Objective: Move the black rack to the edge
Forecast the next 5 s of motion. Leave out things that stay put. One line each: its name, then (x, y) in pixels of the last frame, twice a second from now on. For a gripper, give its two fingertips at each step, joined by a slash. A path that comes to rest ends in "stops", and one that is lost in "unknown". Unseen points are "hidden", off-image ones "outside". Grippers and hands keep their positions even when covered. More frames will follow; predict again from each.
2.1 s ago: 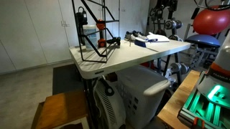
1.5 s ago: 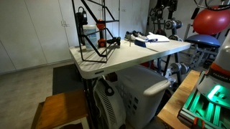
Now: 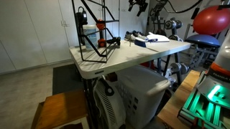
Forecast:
black wire rack: (97, 26) (97, 26) (97, 26) (97, 26) (97, 26) (98, 26) (99, 26) (100, 26) (102, 26) stops
gripper: (138, 16)/(130, 12) (127, 20)/(119, 13) (120, 23)/(112, 17) (116, 24)/(113, 22) (115, 24)/(113, 22) (115, 23)/(113, 22) (117, 23)/(115, 22) (122, 17)/(121, 16) (126, 12)/(125, 11) (127, 17)/(122, 14) (127, 24)/(118, 19)

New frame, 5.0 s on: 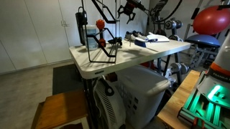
black wire rack: (103, 26) (103, 26) (103, 26) (103, 26) (105, 26) (106, 26) (108, 26) (111, 26) (114, 27) (117, 27) (117, 27)
small black tool: (116, 41) (116, 41) (116, 41) (116, 41) (118, 41) (122, 42) (126, 42) (128, 42) (130, 43) (132, 43) (133, 43)
gripper: (127, 24)/(118, 19) (124, 25)/(116, 21) (119, 25)/(116, 23) (118, 24)/(117, 23) (121, 24)/(120, 23) (126, 23)/(125, 23) (129, 23)/(128, 23) (133, 23)/(132, 23) (136, 23)/(135, 23) (140, 21)/(134, 20) (143, 14)/(133, 11)

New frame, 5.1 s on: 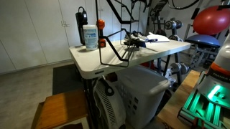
black wire rack: (118, 27) (119, 28) (121, 28) (122, 28) (121, 28) (118, 27) (117, 27) (117, 27) (119, 27) stops
gripper: (143, 12)/(133, 10) (147, 8)/(138, 6) (149, 7)/(143, 7) (145, 6)/(140, 6) (141, 5)/(137, 5) (136, 6)/(132, 5) (134, 7)/(131, 5) (133, 7)/(131, 5) (138, 8)/(136, 6) (142, 8)/(142, 5) (146, 9)/(147, 6)

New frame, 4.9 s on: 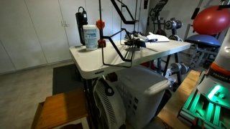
black wire rack: (119, 27) (121, 28) (122, 28) (124, 28) (125, 29) (126, 29) (124, 28) (120, 27) (119, 27) (117, 27) (115, 27)
gripper: (146, 9)/(146, 6) (154, 4)/(155, 1) (173, 5)/(169, 4) (169, 11)/(162, 12) (160, 3)/(154, 5) (157, 2)/(152, 3) (152, 1)/(149, 1) (144, 3)/outside (142, 4)/outside (141, 3)/outside (139, 2)/outside

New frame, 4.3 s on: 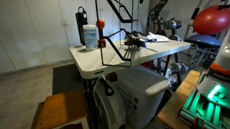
gripper: (141, 3)/outside (140, 2)/outside (137, 3)/outside (136, 4)/outside (137, 5)/outside (141, 8)/(137, 1) (146, 9)/(142, 2) (148, 9)/(144, 3) (152, 6)/(148, 1) (156, 4)/outside outside

